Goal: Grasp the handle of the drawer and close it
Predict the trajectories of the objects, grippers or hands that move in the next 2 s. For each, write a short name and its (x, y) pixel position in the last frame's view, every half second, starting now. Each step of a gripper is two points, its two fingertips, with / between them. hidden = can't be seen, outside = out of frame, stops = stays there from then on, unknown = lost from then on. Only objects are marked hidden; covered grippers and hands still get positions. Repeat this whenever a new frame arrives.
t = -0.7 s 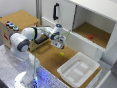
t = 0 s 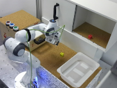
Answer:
gripper: (56, 43)/(51, 41) (53, 43)/(48, 40) (51, 42)/(46, 40) (48, 41)/(46, 40) (44, 39)/(44, 39)

